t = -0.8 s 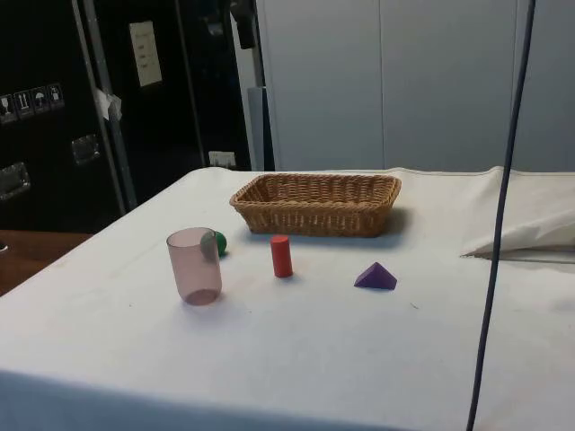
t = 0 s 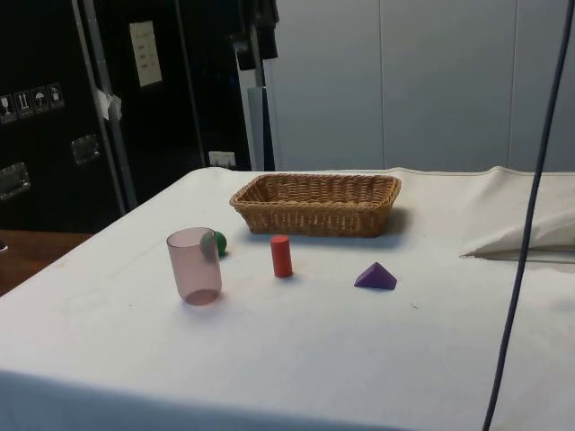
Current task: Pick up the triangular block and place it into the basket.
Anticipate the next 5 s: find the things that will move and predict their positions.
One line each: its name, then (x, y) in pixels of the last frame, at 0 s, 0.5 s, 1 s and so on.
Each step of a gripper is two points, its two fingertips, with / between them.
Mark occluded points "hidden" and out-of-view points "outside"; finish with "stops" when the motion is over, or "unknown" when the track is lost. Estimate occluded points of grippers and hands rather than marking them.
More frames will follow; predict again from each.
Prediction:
black robot gripper: (246, 69)/(269, 57) (270, 96)/(292, 80) (295, 122)/(315, 102) (319, 149)/(339, 125) (340, 170)/(358, 144) (358, 193)/(374, 166) (360, 224)/(377, 197) (360, 249)/(379, 220) (362, 267)/(382, 238) (365, 278)/(385, 249) (368, 281)/(385, 257)

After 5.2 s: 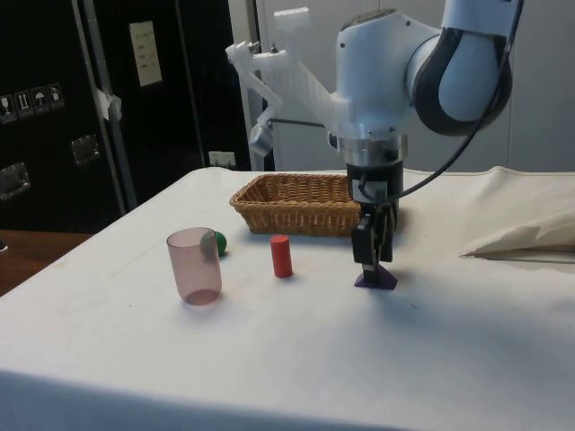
purple triangular block: (376, 277) (373, 262) (366, 240) (352, 210) (338, 180) (325, 158) (318, 151) (315, 154) (315, 172) (315, 191) (317, 200)
black robot gripper: (370, 281)/(385, 261) (368, 265)/(378, 251) (362, 243)/(368, 233) (347, 212)/(355, 203) (332, 182)/(342, 174) (319, 160)/(330, 153) (312, 154)/(322, 146) (309, 157)/(319, 149) (310, 176)/(319, 167) (308, 195)/(319, 185) (304, 203)/(320, 188)

